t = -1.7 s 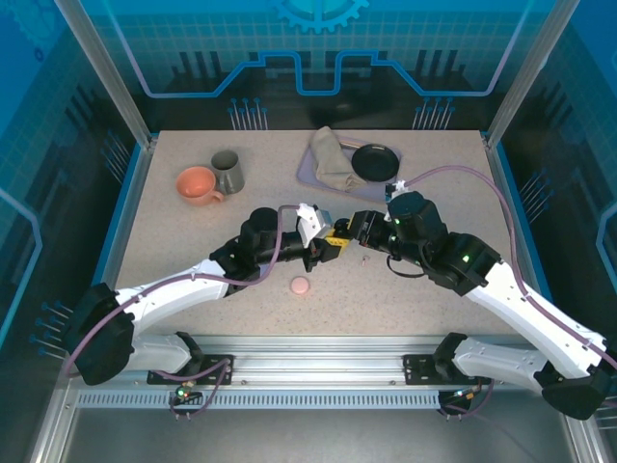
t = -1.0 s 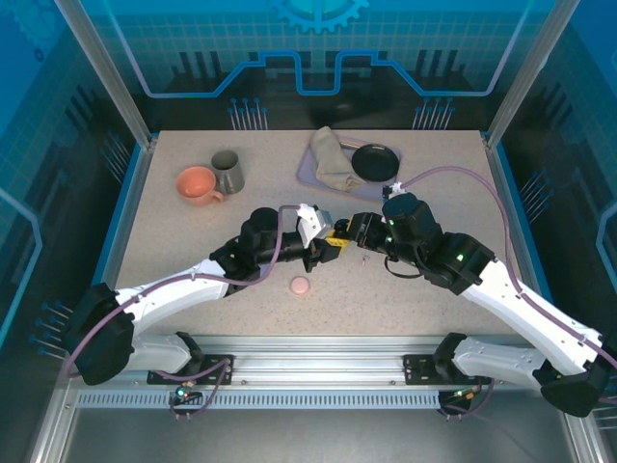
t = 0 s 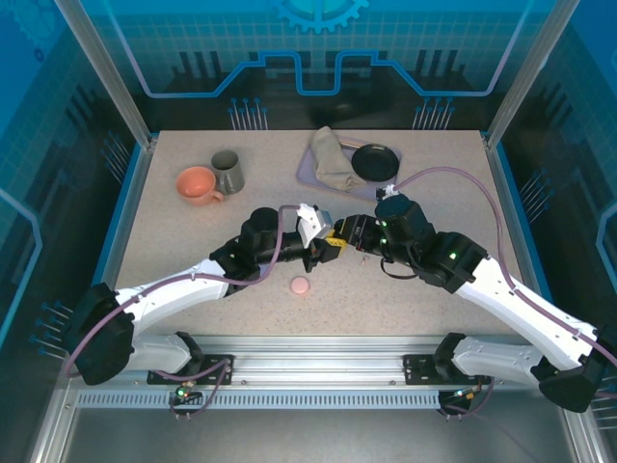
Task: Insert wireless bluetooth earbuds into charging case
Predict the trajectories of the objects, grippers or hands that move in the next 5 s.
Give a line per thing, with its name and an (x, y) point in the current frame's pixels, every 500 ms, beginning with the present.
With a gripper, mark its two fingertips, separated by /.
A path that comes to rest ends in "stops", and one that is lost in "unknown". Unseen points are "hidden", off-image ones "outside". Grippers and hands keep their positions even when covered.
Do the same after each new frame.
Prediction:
black charging case: (340, 229) (342, 228) (341, 224) (339, 219) (337, 213) (337, 214) (337, 220) (337, 224) stops
robot's left gripper: (345, 233)/(347, 240) (345, 233)/(347, 240) (341, 229)/(343, 236) (333, 216)/(336, 223) (338, 215)/(340, 223) (340, 217)/(342, 224) (339, 219)/(341, 227) (338, 222)/(339, 230) (337, 223)/(339, 231) (337, 223)/(339, 231) (335, 223)/(337, 237)
robot's right gripper: (347, 224)/(358, 228) (354, 215)/(383, 221) (373, 209)/(395, 202) (359, 209)/(359, 193) (346, 216)/(342, 204) (347, 216)/(342, 203) (359, 227)/(361, 199) (349, 241)/(349, 212) (341, 236)/(341, 215) (340, 231)/(340, 217) (340, 228)/(340, 219)

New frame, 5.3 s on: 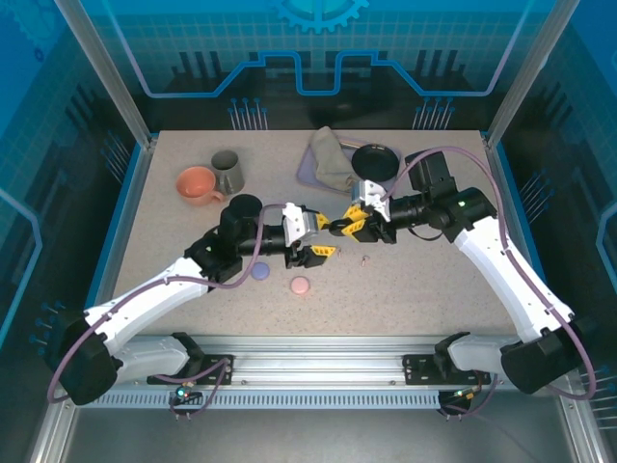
black charging case: (340, 227) (352, 229) (359, 226) (362, 233) (365, 236) (367, 235) hidden hidden hidden (367, 234) (367, 234)
robot's left gripper: (330, 224)/(334, 247) (299, 217)/(311, 241) (289, 218)/(303, 242) (289, 218)/(303, 242) (285, 214)/(302, 239) (254, 207)/(286, 222) (226, 230)/(256, 221) (221, 241)/(247, 226) (209, 245)/(232, 226) (201, 251)/(222, 229) (201, 254)/(222, 231)
robot's right gripper: (345, 228)/(345, 221) (353, 227)/(356, 224) (363, 221)/(366, 220) (363, 232)/(367, 231) (363, 235)/(372, 233) (371, 220)/(386, 216) (345, 241)/(363, 218) (316, 280)/(326, 249) (298, 288)/(309, 258) (297, 294)/(307, 265) (297, 298)/(305, 271)

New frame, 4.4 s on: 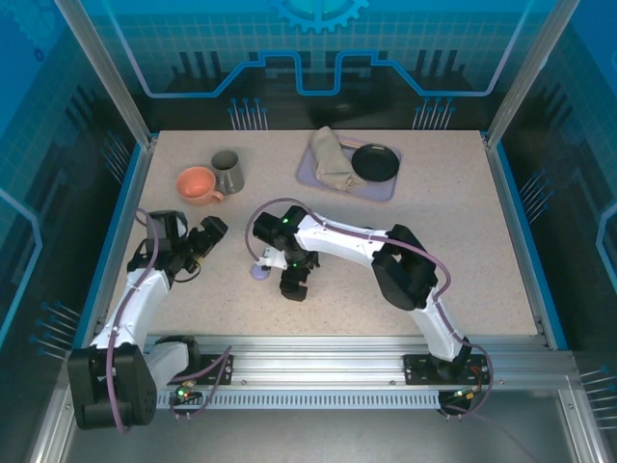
robot's left gripper: (202, 250)/(223, 229) (201, 253)/(222, 231) (201, 254)/(222, 232) (201, 255)/(222, 233) (200, 254)/(222, 232) (214, 249)/(232, 230) (257, 232)/(271, 220) (296, 234)/(309, 227) (314, 242)/(324, 239) (321, 247)/(327, 245) (322, 247)/(326, 246)
robot's right gripper: (298, 293)/(308, 264) (297, 296)/(305, 269) (299, 299)/(305, 276) (299, 296)/(304, 277) (299, 297)/(304, 279) (310, 286)/(315, 270) (320, 259)/(326, 242) (317, 252)/(323, 235) stops

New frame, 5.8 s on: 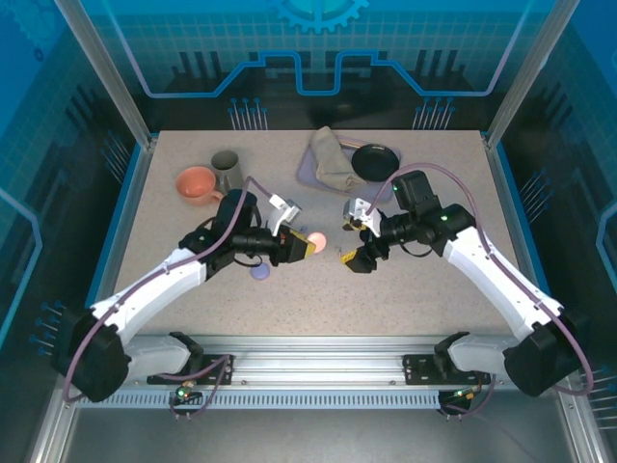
pink charging case: (315, 242) (313, 242) (315, 242) (314, 243) (316, 243) (319, 244) (325, 241) stops
robot's left gripper: (311, 244)/(313, 247) (309, 242)/(310, 247) (311, 243)/(313, 248) (313, 239)/(317, 253) (315, 245)/(316, 251) (319, 244)/(320, 250) (325, 237)/(326, 245) stops
robot's right gripper: (340, 258)/(346, 229) (325, 255)/(325, 233) (321, 248)/(321, 240) (321, 248)/(321, 243) (321, 250)/(320, 240) (339, 248)/(343, 219) (342, 244)/(356, 205) (330, 246)/(341, 205) (330, 239)/(342, 199) (335, 230)/(349, 190) (346, 219)/(367, 182)

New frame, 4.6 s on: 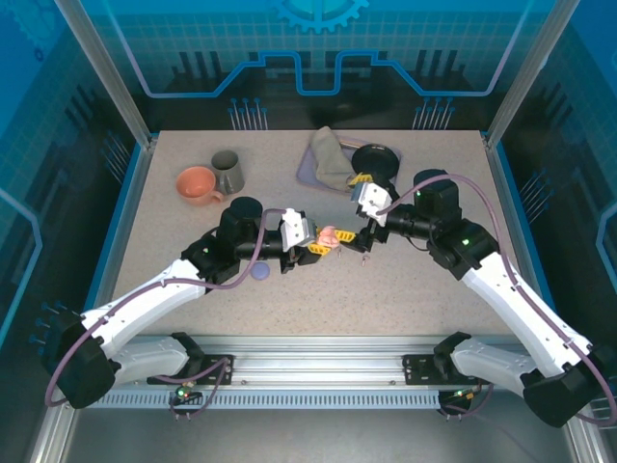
pink charging case: (329, 237) (326, 237) (317, 240) (309, 242) (302, 244) (300, 246) (299, 246) (299, 247) (299, 247) (302, 247) (310, 245)
pink earbud: (338, 251) (338, 251) (338, 251) (338, 251) (338, 251) (338, 251) (338, 251) (338, 252) (339, 251) (343, 246) (344, 233)
robot's left gripper: (328, 240)/(329, 247) (324, 240)/(325, 247) (308, 245)/(310, 253) (304, 246)/(306, 253) (300, 246)/(302, 253) (299, 247)/(301, 255) (298, 248)/(300, 255) (298, 249)/(300, 257) (298, 249)/(300, 257) (300, 251)/(302, 259) (308, 248)/(310, 254)
robot's right gripper: (337, 227)/(352, 187) (351, 211)/(377, 179) (351, 208)/(370, 204) (331, 239)/(350, 236) (333, 247)/(348, 244) (331, 251)/(344, 249) (333, 253)/(343, 251) (335, 252)/(341, 251) (335, 252)/(341, 251) (339, 245)/(344, 244) (343, 222)/(348, 221)

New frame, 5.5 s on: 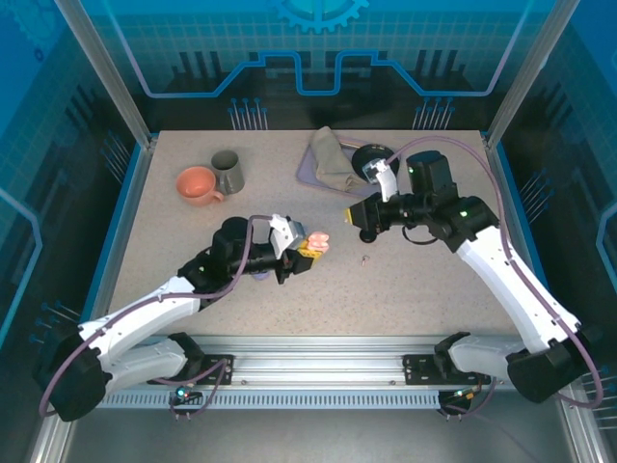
pink earbud: (346, 220) (331, 235) (326, 240) (324, 242) (322, 243) (323, 243) (325, 243) (321, 241) (316, 240) (313, 242) (311, 244)
robot's right gripper: (347, 211)/(351, 210) (332, 228)/(335, 225) (325, 232)/(328, 228) (323, 233)/(326, 229) (323, 238)/(326, 234) (322, 242)/(326, 235) (334, 230)/(346, 217) (370, 207)/(392, 209) (367, 247)/(387, 253) (360, 252)/(374, 256) (361, 257)/(373, 260)

